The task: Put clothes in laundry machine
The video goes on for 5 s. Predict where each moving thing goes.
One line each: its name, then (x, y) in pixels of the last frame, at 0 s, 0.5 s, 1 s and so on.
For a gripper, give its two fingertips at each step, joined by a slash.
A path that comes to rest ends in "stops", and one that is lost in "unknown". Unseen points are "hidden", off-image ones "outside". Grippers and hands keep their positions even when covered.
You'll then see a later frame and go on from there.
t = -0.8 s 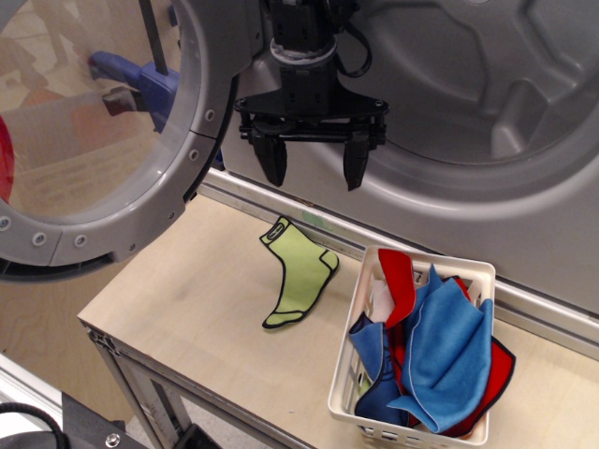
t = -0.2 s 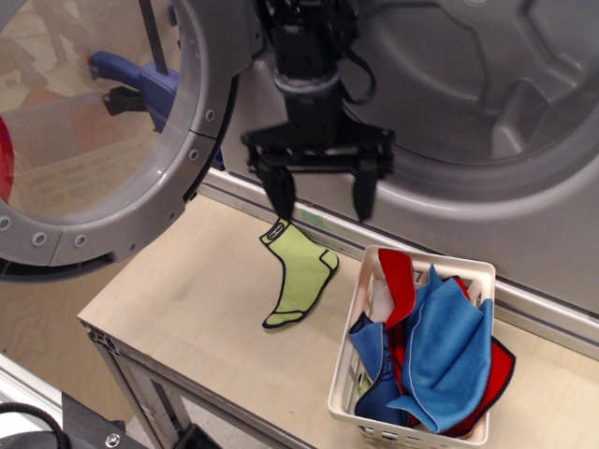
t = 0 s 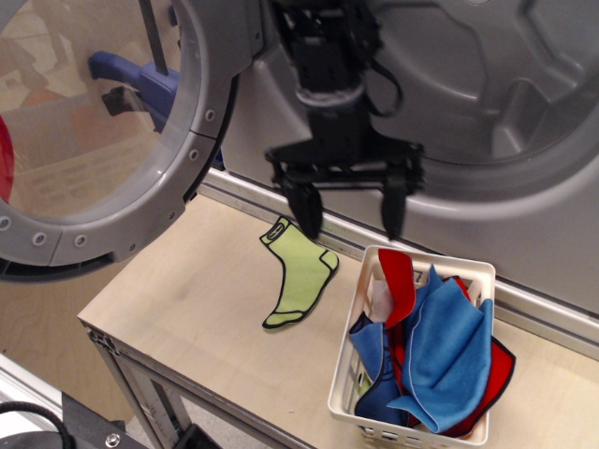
light blue cloth: (446, 354) (446, 354) (446, 356) (440, 368) (435, 379) (456, 275) (479, 155) (490, 89) (493, 76) (487, 90) (471, 89)
dark blue sock: (378, 374) (378, 374) (378, 374) (379, 383) (379, 391) (399, 319) (424, 216) (432, 140) (436, 105) (436, 111) (429, 128)
red cloth with black trim: (442, 348) (442, 348) (444, 354) (439, 354) (434, 354) (466, 326) (481, 220) (477, 140) (448, 70) (413, 33) (380, 66)
white plastic basket: (414, 348) (414, 348) (414, 348) (405, 349) (397, 350) (402, 348) stops
grey cloth: (412, 346) (412, 346) hidden hidden (398, 354) (402, 350) stops
black robot gripper: (313, 237)/(393, 240) (353, 322)/(438, 329) (363, 364)/(447, 370) (374, 378)/(431, 383) (386, 393)/(415, 396) (401, 298)/(423, 300) (422, 192)/(443, 190) (433, 121)/(453, 117) (440, 88)/(459, 84) (441, 96)/(462, 92) (405, 136)/(467, 127)

